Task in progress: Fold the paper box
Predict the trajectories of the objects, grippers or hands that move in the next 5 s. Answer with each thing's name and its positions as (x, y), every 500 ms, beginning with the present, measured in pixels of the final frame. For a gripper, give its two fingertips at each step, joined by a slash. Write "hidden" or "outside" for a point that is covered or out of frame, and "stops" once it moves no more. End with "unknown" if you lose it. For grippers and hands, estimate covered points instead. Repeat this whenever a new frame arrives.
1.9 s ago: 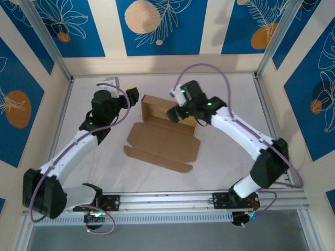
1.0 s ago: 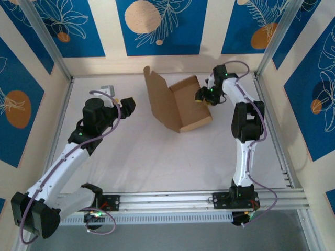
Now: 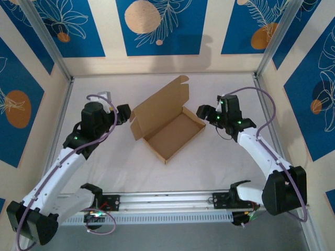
brown cardboard box: (167, 120) (166, 121) (167, 119) (170, 115) (171, 115) stops
robot's left gripper: (113, 108)/(127, 106) (121, 139)/(132, 135) (115, 138)/(128, 134) (115, 134)/(129, 133) (126, 117)/(140, 120) (122, 103)/(136, 103) (125, 90)/(138, 95) (130, 85)/(142, 92) (130, 90)/(140, 95) (135, 90)/(141, 94) (140, 93)/(143, 96)
robot's right gripper: (199, 111)/(211, 117) (192, 110)/(201, 114) (193, 121)/(198, 123) (196, 133)/(203, 135) (199, 117)/(212, 119) (196, 83)/(208, 88) (203, 94)/(218, 88) (201, 103)/(213, 94) (203, 106)/(213, 98) (201, 105)/(204, 102) (202, 104)/(202, 103)

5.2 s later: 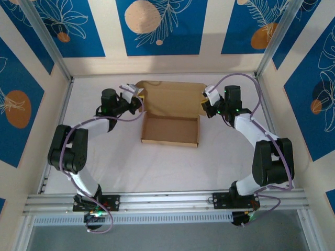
brown cardboard box: (172, 112) (173, 112) (171, 109) (172, 108) (172, 108) (171, 108) (173, 113) (176, 118) (177, 119) (179, 121) (180, 123)
robot's left gripper: (143, 95)/(145, 97) (146, 98)/(146, 98) (146, 92)/(147, 92) (147, 91)/(147, 91) (147, 90)/(148, 90) (146, 90)/(149, 90) (145, 102)/(147, 102) (151, 111)/(154, 111) (152, 114)/(153, 114) stops
robot's right gripper: (202, 103)/(202, 103) (202, 103)/(202, 102) (200, 100)/(201, 100) (200, 97)/(202, 98) (197, 97)/(200, 100) (194, 96)/(199, 100) (194, 106)/(198, 108) (191, 118)/(196, 119) (190, 117)/(201, 119) (193, 125)/(203, 122) (207, 101)/(218, 109)

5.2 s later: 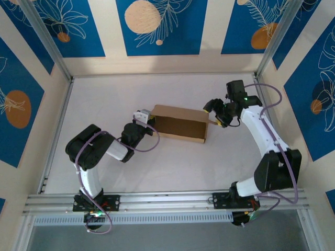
robot's left gripper: (152, 114)/(154, 115) (154, 111)/(160, 115) (152, 115)/(161, 120) (152, 118)/(161, 126) (146, 128)/(155, 135) (137, 115)/(148, 123) (144, 94)/(156, 96) (146, 118)/(156, 119) (145, 122)/(156, 123) (150, 123)/(158, 124) (151, 122)/(157, 123)
robot's right gripper: (206, 111)/(216, 120) (206, 119)/(212, 126) (208, 119)/(215, 125) (209, 114)/(216, 121) (209, 114)/(216, 121) (211, 113)/(218, 120) (210, 111)/(219, 118) (208, 122)/(217, 128) (208, 125)/(217, 130) (208, 128)/(213, 131) (207, 127)/(211, 129)

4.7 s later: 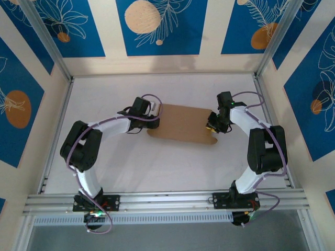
brown cardboard box: (184, 124) (183, 125) (183, 125) (180, 125) (177, 124) (175, 123) (170, 130) (169, 133) stops
robot's left gripper: (152, 122)/(158, 123) (145, 119)/(155, 122) (146, 114)/(155, 116) (150, 118)/(157, 119) (152, 118)/(154, 118) (151, 117)/(152, 117) (142, 127)/(147, 127) (133, 124)/(144, 124) (133, 129)/(144, 129) (137, 124)/(142, 124) (140, 124)/(142, 123)
robot's right gripper: (208, 128)/(211, 130) (205, 127)/(213, 130) (207, 118)/(214, 120) (206, 121)/(210, 124) (202, 124)/(205, 126) (200, 124)/(202, 125) (195, 127)/(198, 128) (197, 130)/(207, 132) (194, 135)/(205, 139) (193, 123)/(200, 128) (192, 125)/(198, 131)

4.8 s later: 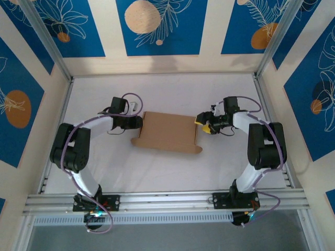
brown cardboard box: (169, 133) (168, 131) (168, 130) (169, 128) (171, 124) (170, 122) (170, 120) (167, 115) (164, 128) (161, 138) (161, 138)
robot's left gripper: (139, 124)/(142, 124) (140, 124)/(142, 124) (140, 124)/(142, 123) (131, 117)/(141, 116) (150, 122)/(156, 139) (162, 125)/(162, 140) (163, 121)/(162, 129) (160, 114)/(159, 124) (158, 128)/(156, 138) (157, 134)/(155, 143) (157, 134)/(156, 142)
robot's right gripper: (195, 122)/(201, 128) (189, 128)/(196, 134) (185, 130)/(191, 137) (188, 125)/(192, 131) (190, 123)/(193, 130) (190, 122)/(192, 130) (190, 121)/(193, 131) (198, 116)/(205, 127) (196, 121)/(204, 117) (194, 140)/(198, 131) (197, 138)/(198, 136)

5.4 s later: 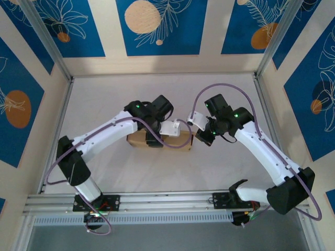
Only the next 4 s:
brown cardboard box: (160, 139) (159, 139) (161, 132) (164, 126) (166, 118) (164, 115) (164, 114) (163, 113) (163, 119)
robot's left gripper: (161, 125)/(160, 143) (133, 107)/(140, 116) (123, 114)/(133, 128) (125, 89)/(137, 101) (134, 83)/(144, 95) (126, 91)/(137, 101) (126, 99)/(135, 105) (131, 108)/(134, 109) (128, 104)/(134, 106)
robot's right gripper: (197, 136)/(197, 136) (195, 133)/(196, 133) (195, 130)/(195, 129) (198, 116)/(199, 115) (197, 100)/(197, 100) (193, 98)/(194, 98) (191, 94)/(191, 94) (190, 94)/(190, 93) (188, 97)/(188, 97)

